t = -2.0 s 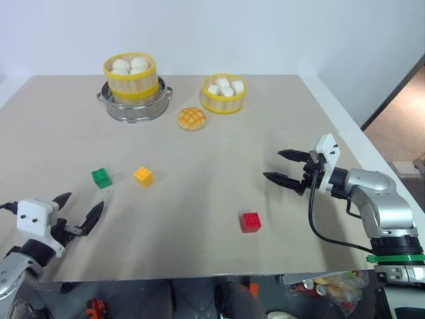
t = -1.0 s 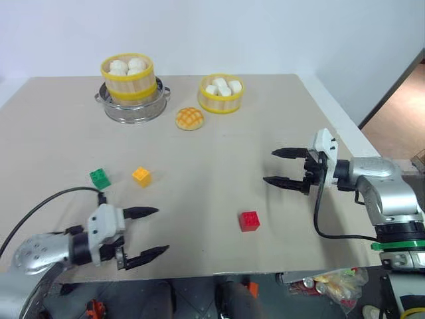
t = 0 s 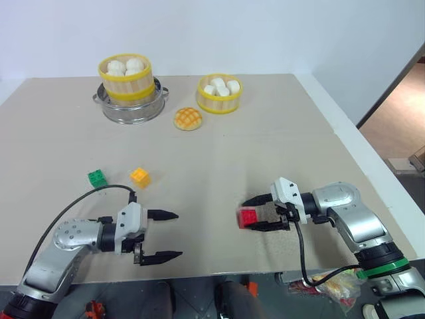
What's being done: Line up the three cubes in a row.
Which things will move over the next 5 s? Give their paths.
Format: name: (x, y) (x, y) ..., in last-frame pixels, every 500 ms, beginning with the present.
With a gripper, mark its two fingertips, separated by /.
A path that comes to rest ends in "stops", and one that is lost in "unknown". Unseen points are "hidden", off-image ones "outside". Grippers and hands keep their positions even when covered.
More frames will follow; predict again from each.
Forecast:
red cube: (248, 219) (222, 197) (209, 190) (207, 192) stops
green cube: (100, 179) (94, 181) (94, 181) (94, 181) (94, 181) (94, 181) (94, 181) (94, 180) (76, 185) (148, 201) (165, 195)
left gripper: (179, 217)/(183, 253) (164, 209)/(172, 241) (145, 194)/(160, 220) (132, 185)/(151, 207) (110, 177)/(135, 191) (95, 178)/(122, 184) (81, 179)/(109, 177) (84, 181)/(104, 174) (66, 186)/(87, 184) (147, 197)/(156, 209) (166, 189)/(171, 202)
right gripper: (241, 205)/(244, 227) (220, 189)/(218, 206) (207, 179)/(206, 199) (204, 177)/(204, 202) (204, 171)/(204, 201) (203, 162)/(201, 193) (202, 153)/(198, 185) (199, 150)/(194, 181) (198, 150)/(194, 182) (201, 148)/(197, 180) (205, 148)/(202, 180)

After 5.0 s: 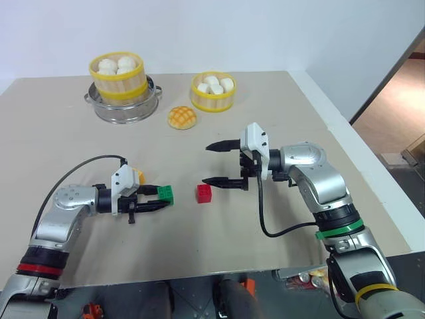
yellow cube: (136, 177) (136, 177) hidden hidden hidden (136, 177) (136, 176) (131, 177) (126, 196) (131, 201) (132, 201)
left gripper: (166, 189)/(171, 202) (170, 192)/(174, 206) (172, 190)/(176, 205) (170, 184)/(175, 208) (165, 171)/(173, 199) (134, 152)/(152, 170) (132, 164)/(149, 176) (130, 170)/(143, 178) (135, 189)/(139, 200) (141, 194)/(142, 207) (142, 194)/(143, 209)

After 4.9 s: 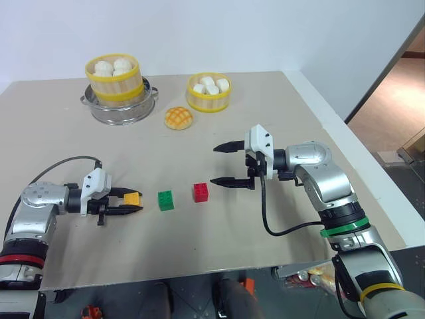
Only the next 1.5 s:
left gripper: (142, 194)/(143, 207) (142, 191)/(143, 215) (137, 183)/(138, 213) (111, 140)/(129, 161)

